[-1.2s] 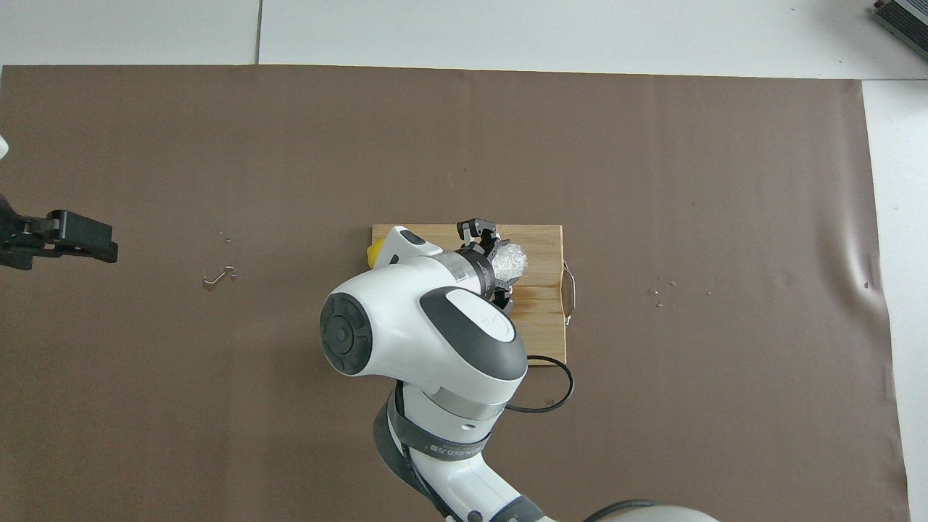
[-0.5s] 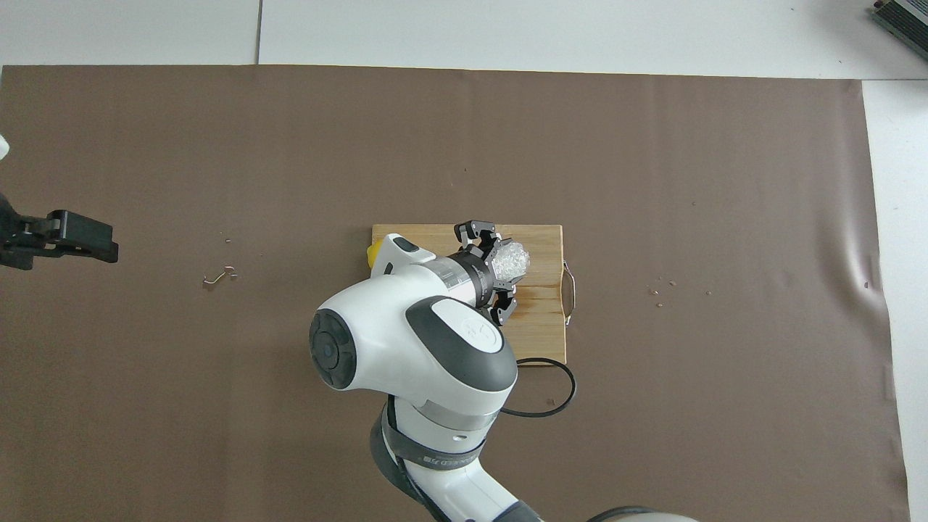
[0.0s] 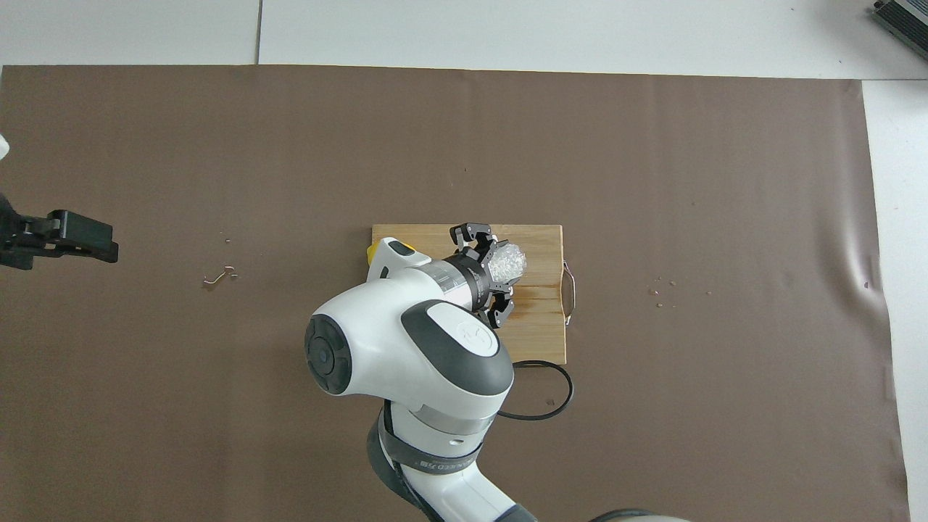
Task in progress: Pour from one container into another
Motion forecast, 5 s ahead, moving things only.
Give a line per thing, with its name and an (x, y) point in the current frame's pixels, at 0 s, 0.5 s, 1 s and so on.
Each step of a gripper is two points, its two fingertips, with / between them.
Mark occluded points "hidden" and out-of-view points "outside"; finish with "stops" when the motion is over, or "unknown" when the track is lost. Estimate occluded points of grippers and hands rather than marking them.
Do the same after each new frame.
small clear glass: (503, 264) (502, 267) (506, 264) hidden (537, 261) (584, 263) (632, 278) (662, 289) (675, 291) stops
robot's right gripper: (504, 243)/(513, 274) (500, 248)/(507, 280) (504, 246)/(507, 278) (524, 248)/(524, 280) (549, 246)/(549, 277) (589, 249)/(591, 277) (631, 269)/(634, 295) (656, 278)/(660, 304) (668, 273)/(673, 312) (680, 262)/(685, 312) (708, 231)/(700, 286)

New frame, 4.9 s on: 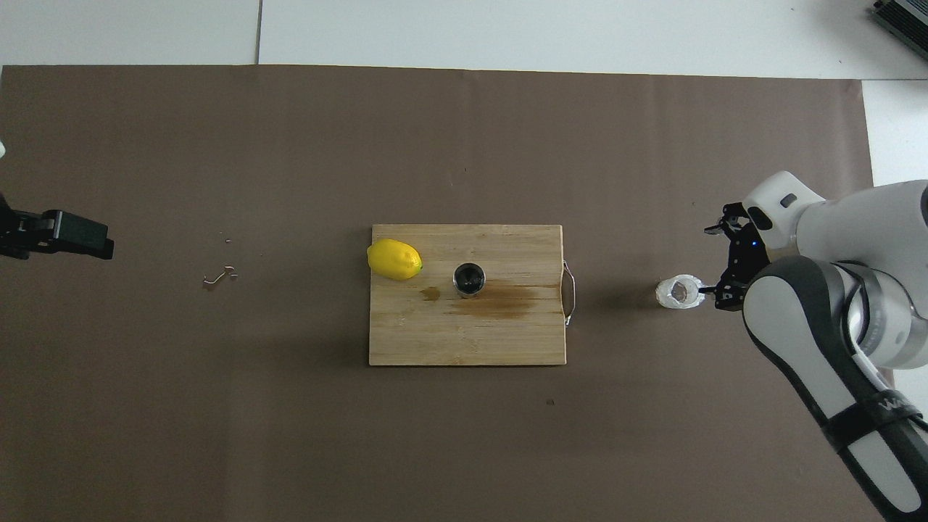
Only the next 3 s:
robot's right gripper: (709, 233)/(705, 288) (707, 227)/(677, 274) (749, 229)/(690, 252) (810, 247)/(735, 247) (841, 233)/(763, 228) stops

